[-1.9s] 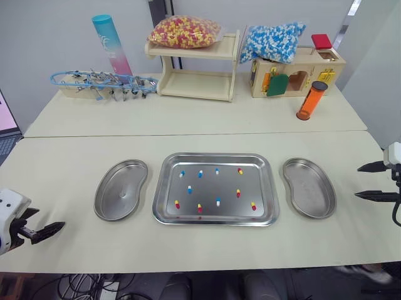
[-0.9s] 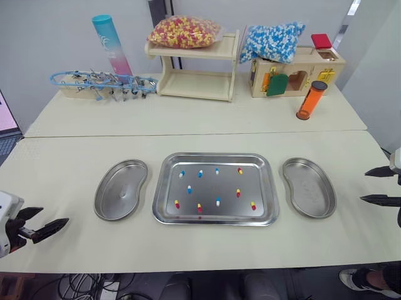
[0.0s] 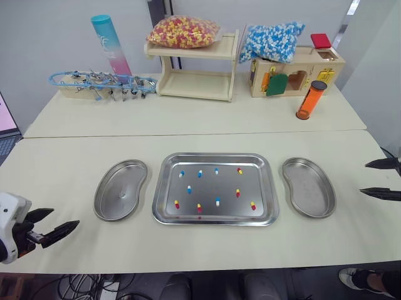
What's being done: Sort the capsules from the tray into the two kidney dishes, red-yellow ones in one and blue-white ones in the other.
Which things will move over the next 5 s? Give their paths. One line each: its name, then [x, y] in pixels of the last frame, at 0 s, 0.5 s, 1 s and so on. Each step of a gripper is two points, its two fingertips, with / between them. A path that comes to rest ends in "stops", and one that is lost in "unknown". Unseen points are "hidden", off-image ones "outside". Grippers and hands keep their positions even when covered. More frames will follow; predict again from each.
red-yellow capsule: [177, 204] [182, 202] [183, 202] [184, 202] [184, 202] [184, 202] [184, 202] [184, 202] [184, 202] [185, 203] [157, 174]
blue-white capsule: [182, 174] [187, 173] [189, 173] [190, 172] [190, 172] [190, 172] [189, 172] [190, 172] [190, 172] [191, 172] [185, 174]
blue-white capsule: [189, 189] [194, 189] [196, 189] [197, 189] [197, 188] [197, 188] [197, 188] [197, 188] [197, 188] [198, 188] [192, 189]
left gripper: [54, 209]/[80, 221] [79, 228]/[106, 240] [130, 207]/[155, 215] [161, 192]/[181, 200] [162, 189]/[171, 200] [166, 185]/[165, 199] [181, 185]/[177, 198] [185, 190]/[179, 202] [190, 195]/[182, 206] [187, 200]/[184, 205] [159, 173]/[158, 176]
right gripper: [365, 166]/[360, 190] [306, 178]/[311, 213] [291, 184]/[299, 222] [281, 188]/[291, 228] [278, 190]/[288, 230] [274, 192]/[285, 232] [272, 192]/[281, 232] [271, 192]/[280, 232] [270, 192]/[280, 232] [270, 193]/[278, 232] [265, 189]/[273, 229]

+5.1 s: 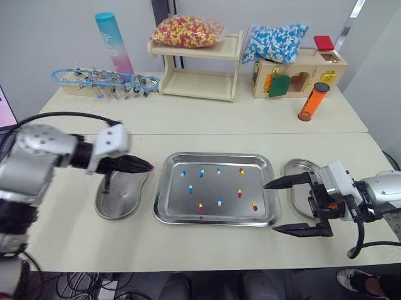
red-yellow capsule: [150, 167] [120, 182] [138, 194] stops
left gripper: [152, 166]/[152, 169] [122, 181]/[121, 185] [104, 166]/[124, 182] [81, 173]/[105, 191] [80, 181]/[103, 199] [95, 196]/[117, 216] [92, 196]/[115, 215] [89, 186]/[112, 206] [98, 175]/[120, 197] [95, 177]/[117, 199] [90, 178]/[113, 197]
right gripper: [263, 187]/[272, 229] [255, 178]/[263, 219] [255, 178]/[263, 219] [256, 167]/[259, 206] [271, 167]/[270, 203] [315, 184]/[313, 219] [310, 189]/[305, 222] [308, 181]/[300, 212] [310, 178]/[298, 208] [308, 176]/[296, 207] [299, 179]/[292, 212]

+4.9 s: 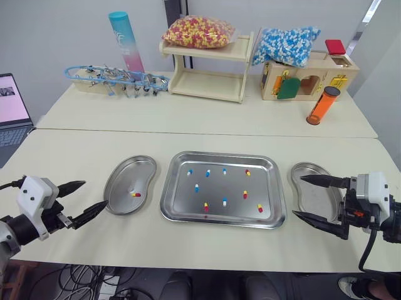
left gripper: [86, 182]/[108, 201] [108, 164]/[130, 184] [119, 179]/[141, 200] [130, 193]/[151, 216] [132, 202]/[154, 225] [131, 205]/[153, 227] [132, 204]/[154, 226] [134, 202]/[156, 224] [134, 199]/[156, 221] [154, 206]/[170, 235] [173, 212]/[184, 250]
right gripper: [300, 178]/[292, 211] [297, 182]/[290, 216] [259, 173]/[254, 200] [221, 163]/[218, 183] [193, 162]/[190, 177] [185, 166]/[181, 176] [185, 167]/[180, 176] [186, 169]/[181, 177] [186, 171]/[182, 177] [221, 173]/[217, 179] [256, 175]/[253, 182]

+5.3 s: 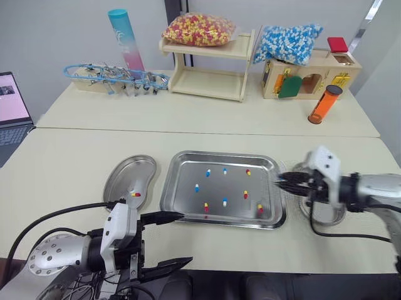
left gripper: [185, 216]/[193, 258] [193, 202]/[204, 243] [183, 194]/[197, 231] [144, 195]/[164, 222] [116, 198]/[139, 219] [102, 205]/[127, 222] [102, 210]/[130, 226] [111, 210]/[137, 228] [124, 207]/[147, 228] [129, 208]/[150, 232] [129, 211]/[149, 236]
right gripper: [278, 176]/[274, 183] [312, 180]/[303, 192] [330, 182]/[318, 200] [322, 179]/[311, 206] [326, 186]/[316, 217] [348, 205]/[338, 235] [331, 194]/[322, 225] [311, 187]/[303, 219] [263, 186]/[257, 211] [219, 185]/[213, 202] [195, 183]/[188, 197]

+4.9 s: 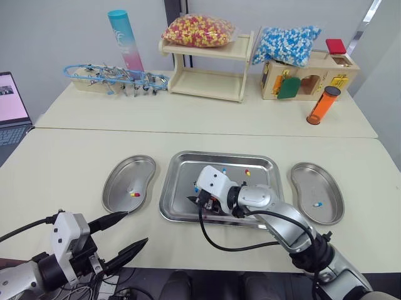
blue-white capsule: [196, 188] [195, 188] hidden hidden hidden hidden hidden hidden hidden [310, 183] [310, 183]
left gripper: [129, 212]/[148, 238] [130, 205]/[150, 230] [137, 199]/[157, 224] [137, 199]/[157, 223] [137, 199]/[157, 224] [162, 201]/[178, 234] [177, 204]/[189, 240] [174, 200]/[186, 234] [166, 195]/[181, 226] [159, 189]/[176, 218] [121, 197]/[144, 218]
right gripper: [194, 183]/[187, 197] [196, 184]/[191, 196] [195, 184]/[189, 192] [192, 185]/[190, 188] [187, 173]/[184, 176] [213, 176]/[213, 180] [291, 179]/[290, 182] [316, 180]/[311, 187] [324, 179]/[315, 193] [333, 179]/[319, 198] [338, 201]/[328, 230]

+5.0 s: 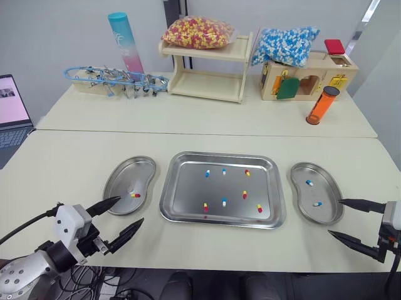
left gripper: [121, 197]/[144, 218] [117, 195]/[143, 213] [119, 199]/[145, 216] [123, 199]/[150, 218] [130, 203]/[153, 226] [154, 201]/[169, 231] [171, 197]/[179, 221] [189, 192]/[189, 212] [204, 190]/[198, 205] [208, 195]/[201, 209] [212, 201]/[204, 213]
right gripper: [338, 201]/[328, 230] [338, 196]/[326, 227] [328, 190]/[319, 220] [324, 189]/[316, 221] [294, 189]/[291, 225] [273, 194]/[273, 232] [269, 195]/[269, 234] [265, 197]/[265, 235] [262, 199]/[262, 237] [262, 202]/[262, 241] [262, 205]/[262, 244]

